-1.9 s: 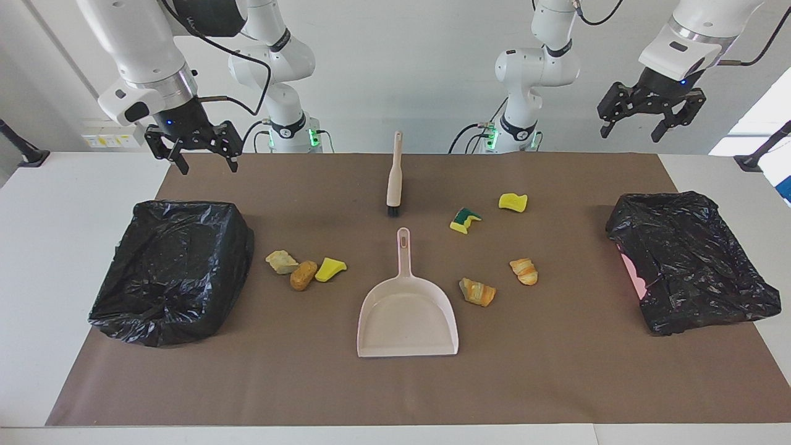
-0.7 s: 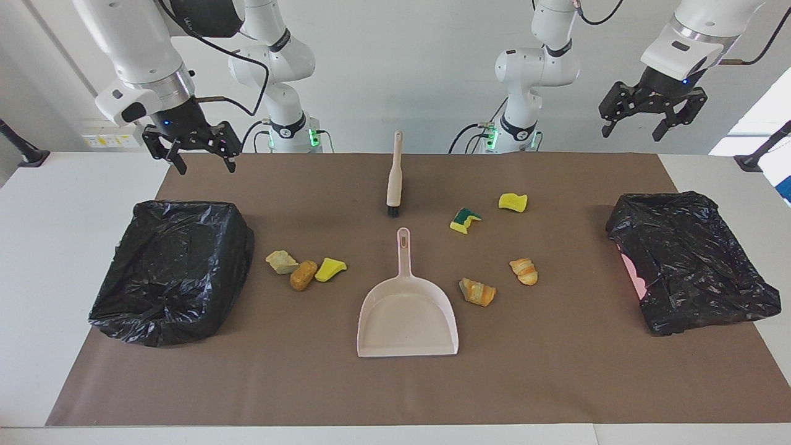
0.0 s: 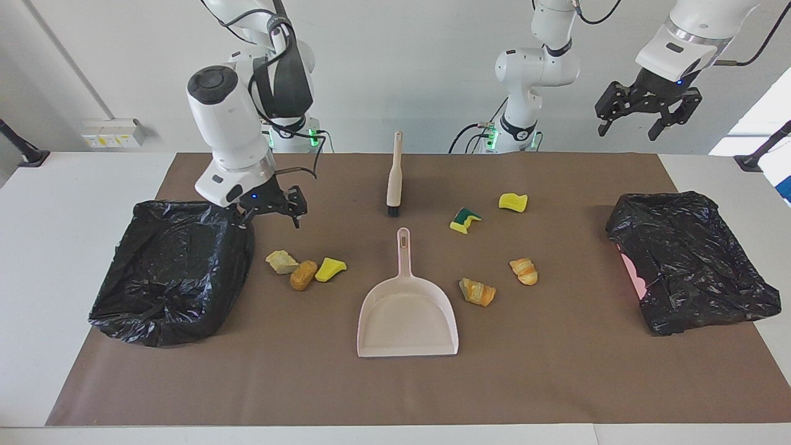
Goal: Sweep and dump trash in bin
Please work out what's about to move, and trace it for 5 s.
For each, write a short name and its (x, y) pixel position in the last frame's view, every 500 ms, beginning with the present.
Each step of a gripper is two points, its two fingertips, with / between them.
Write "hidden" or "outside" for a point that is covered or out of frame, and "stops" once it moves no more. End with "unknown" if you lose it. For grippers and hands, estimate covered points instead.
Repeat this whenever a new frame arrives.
pink dustpan: (407, 309) (407, 309) (407, 309) (407, 309) (407, 309) (409, 310) (414, 307) (401, 296) (376, 275) (352, 253) (381, 232)
beige hand brush: (395, 178) (395, 178) (395, 178) (395, 178) (395, 178) (395, 178) (395, 178) (396, 178) (408, 183) (454, 203) (501, 249)
robot's left gripper: (604, 133)/(651, 136) (547, 125)/(590, 131) (467, 125)/(503, 130) (426, 135)/(457, 140) (395, 137)/(423, 141) (391, 144)/(416, 147) (391, 150)/(411, 153) (392, 152)/(400, 153) (406, 150)/(414, 151) (444, 170)/(453, 169) (491, 212)/(501, 211)
robot's right gripper: (254, 232)/(296, 225) (329, 261)/(366, 254) (368, 261)/(403, 256) (378, 261)/(413, 254) (383, 261)/(415, 255) (392, 263)/(404, 260) (387, 263)/(399, 259) (364, 254)/(374, 248) (322, 245)/(330, 235) (300, 239)/(304, 228) (333, 221)/(336, 211)

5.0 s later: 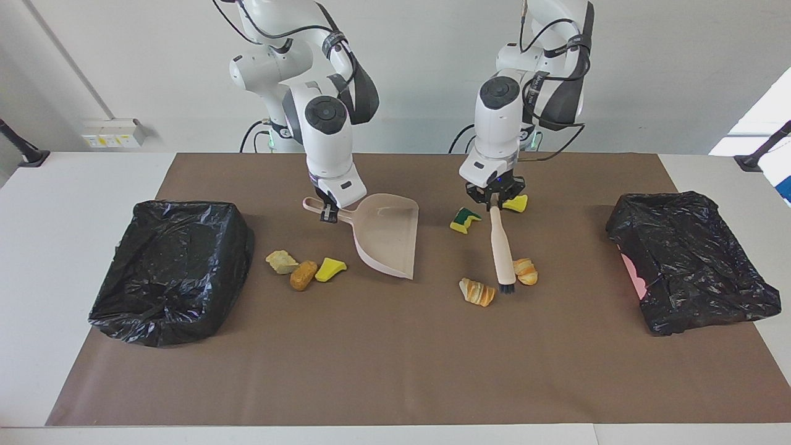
pink dustpan: (381, 231) (392, 241) (404, 245) stops
beige hand brush: (501, 247) (515, 285) (519, 294) (506, 286) (510, 264) (518, 236) (558, 242) (573, 258) (551, 248) (520, 234) (502, 223)
larger croissant piece: (477, 292) (477, 292) (477, 292) (473, 288) (475, 267) (476, 247) (477, 244) stops
smaller croissant piece: (524, 271) (524, 271) (524, 271) (524, 271) (524, 271) (524, 271) (524, 271) (524, 271) (519, 269) (503, 261) (496, 256)
robot's left gripper: (488, 209)/(498, 208) (525, 245)/(536, 248) (544, 265)/(552, 271) (538, 266)/(544, 274) (544, 250)/(548, 259) (549, 218)/(553, 226) (582, 213)/(590, 219) (589, 229)/(599, 233) (560, 212)/(569, 215) (509, 198)/(519, 198) (484, 192)/(492, 190)
robot's right gripper: (333, 221)/(335, 211) (345, 228)/(348, 218) (358, 236)/(361, 226) stops

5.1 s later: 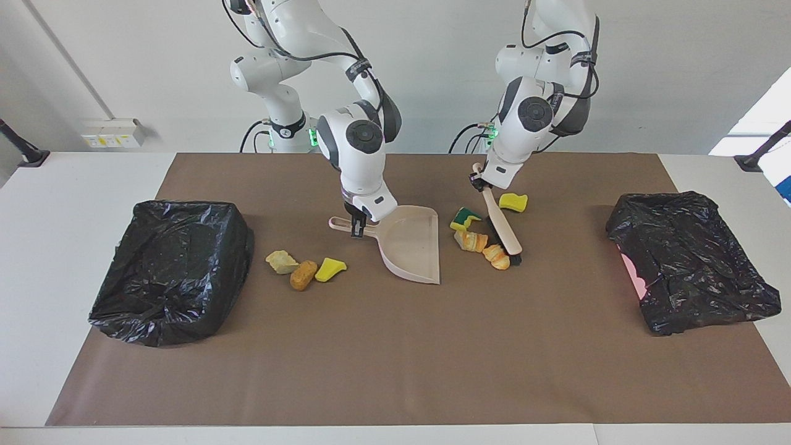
beige hand brush: (499, 220) (498, 213) (482, 202) (466, 206) (436, 211) (442, 211) (492, 202) (513, 184) (523, 165) (515, 175) (505, 199)
green and yellow sponge piece: (465, 220) (465, 220) (463, 221) (450, 224) (414, 231) (417, 229) (463, 240) stops
yellow sponge piece: (513, 201) (513, 201) (513, 201) (513, 201) (513, 201) (513, 201) (513, 201) (513, 201) (513, 201) (512, 202) (504, 216)
larger croissant piece: (471, 241) (470, 241) (469, 241) (459, 245) (429, 256) (417, 256) stops
robot's left gripper: (480, 190)/(488, 188) (474, 185)/(481, 181) (454, 173)/(461, 169) (445, 183)/(452, 180) (420, 185)/(428, 184) (434, 178)/(443, 179) (483, 166)/(492, 165) (492, 152)/(500, 148) (493, 142)/(499, 136) (483, 158)/(488, 152) (474, 182)/(479, 177)

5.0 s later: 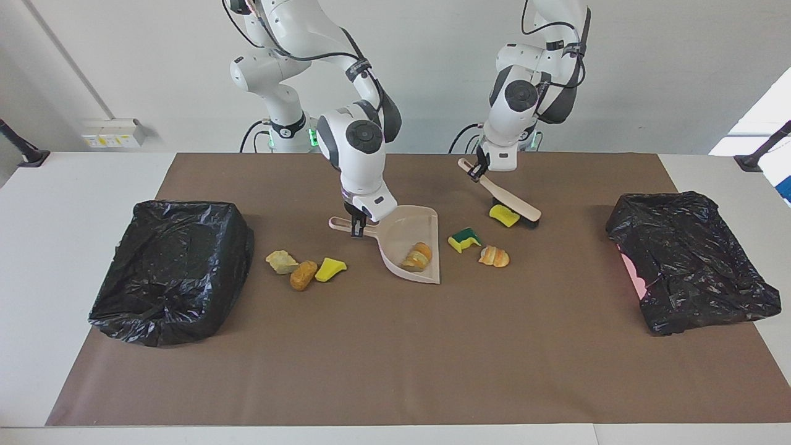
pink dustpan: (403, 241) (403, 241) (403, 241) (403, 241) (403, 241) (403, 241) (403, 241) (403, 241) (400, 241) (369, 240) (304, 231)
beige hand brush: (506, 198) (496, 217) (474, 219) (440, 211) (453, 216) (481, 233) (477, 236) (446, 222) (461, 229) (465, 228) (441, 194)
green and yellow sponge piece: (463, 240) (460, 240) (442, 237) (406, 227) (402, 226) (403, 226) (404, 225) (408, 221) (404, 221) (376, 218) (314, 205)
yellow sponge piece: (504, 215) (491, 235) (464, 237) (425, 230) (425, 232) (426, 232) (426, 231) (424, 225) (420, 224) (393, 223) (333, 209)
larger croissant piece: (417, 256) (417, 256) (417, 256) (417, 256) (417, 256) (417, 256) (413, 255) (397, 250) (392, 250) (358, 250) (292, 242)
smaller croissant piece: (494, 256) (489, 258) (475, 262) (457, 262) (454, 262) (454, 262) (446, 259) (417, 248) (415, 247) (384, 248) (321, 239)
robot's left gripper: (475, 181)/(480, 176) (471, 197)/(478, 194) (460, 193)/(468, 193) (427, 181)/(436, 182) (447, 180)/(456, 182) (482, 198)/(491, 200) (485, 204)/(494, 207) (454, 190)/(462, 194) (468, 197)/(476, 200) (464, 196)/(473, 197) (431, 165)/(439, 165)
robot's right gripper: (358, 237)/(359, 227) (358, 237)/(359, 227) (358, 237)/(359, 227) (358, 237)/(359, 227) (358, 237)/(359, 227) (358, 237)/(359, 227) (358, 237)/(359, 227) (358, 237)/(359, 227) (356, 237)/(358, 228) (322, 232)/(325, 222) (250, 218)/(255, 207)

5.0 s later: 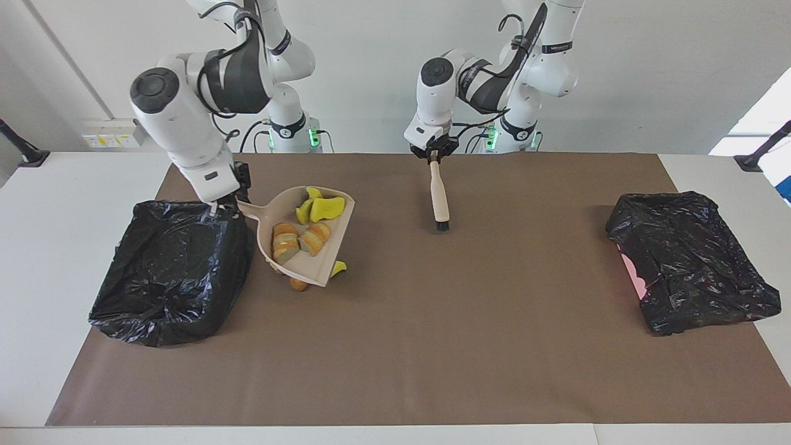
pink dustpan: (298, 230) (195, 237) (147, 250) (141, 248) (136, 245) (125, 237) (122, 210) (166, 201) (247, 227) (334, 264) (391, 288)
beige hand brush: (439, 190) (414, 173) (409, 169) stops
green and yellow sponge piece: (308, 204) (210, 209) (159, 223) (150, 224) (162, 228) (179, 232) (187, 234) (184, 236) stops
yellow sponge piece: (328, 208) (228, 216) (179, 229) (171, 226) (173, 225) (173, 223) (171, 227) (164, 238) (156, 250) stops
larger croissant piece: (285, 241) (180, 246) (134, 259) (150, 259) (171, 263) (177, 268) (182, 271) stops
smaller croissant piece: (315, 239) (212, 245) (169, 256) (182, 252) (196, 252) stops
robot's left gripper: (428, 163)/(437, 162) (403, 144)/(411, 144) (401, 143)/(409, 143) (397, 146)/(409, 146) (395, 151)/(425, 153) (446, 163)/(483, 168) (529, 154)/(573, 159) (589, 118)/(637, 122) (619, 116)/(669, 119) (624, 109)/(673, 113) (622, 108)/(671, 112)
robot's right gripper: (241, 217)/(246, 206) (128, 212)/(137, 202) (76, 233)/(84, 222) (70, 248)/(71, 236) (71, 251)/(70, 238) (61, 228)/(64, 214) (65, 187)/(70, 174) (96, 154)/(103, 143) (197, 180)/(208, 173) (307, 215)/(318, 211) (384, 242)/(396, 241)

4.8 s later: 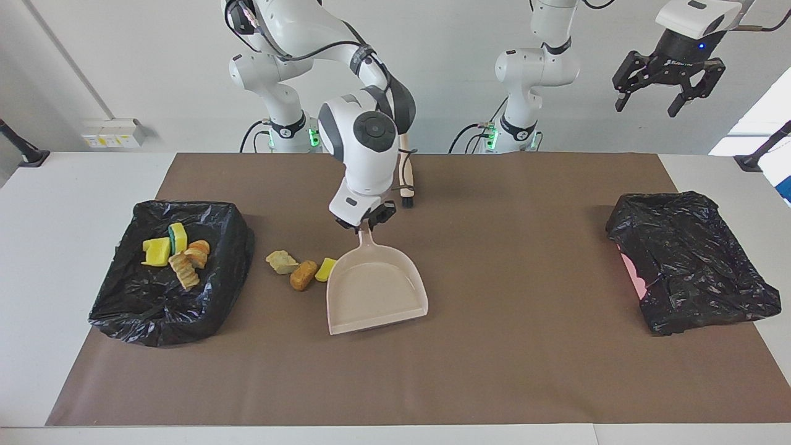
pink dustpan: (374, 282) (422, 300) stops
beige hand brush: (405, 171) hidden hidden hidden (405, 171) (405, 171) (405, 171) (405, 171) (405, 171) (401, 172) (370, 177)
robot's left gripper: (622, 109)/(671, 113) (621, 111)/(669, 115) (620, 118)/(668, 122) (623, 123)/(670, 127) (627, 124)/(674, 127) (619, 125)/(665, 129) (553, 163)/(598, 170) (458, 202)/(496, 208) (411, 232)/(445, 237) (407, 249)/(441, 251) (405, 254)/(432, 255)
robot's right gripper: (359, 232)/(371, 230) (412, 249)/(424, 249) (412, 255)/(424, 254) (396, 241)/(429, 239) (382, 196)/(415, 193) (392, 157)/(422, 153) (391, 150)/(418, 148) (391, 150)/(418, 148) (400, 150)/(410, 149) (395, 152)/(403, 151) (359, 151)/(367, 150)

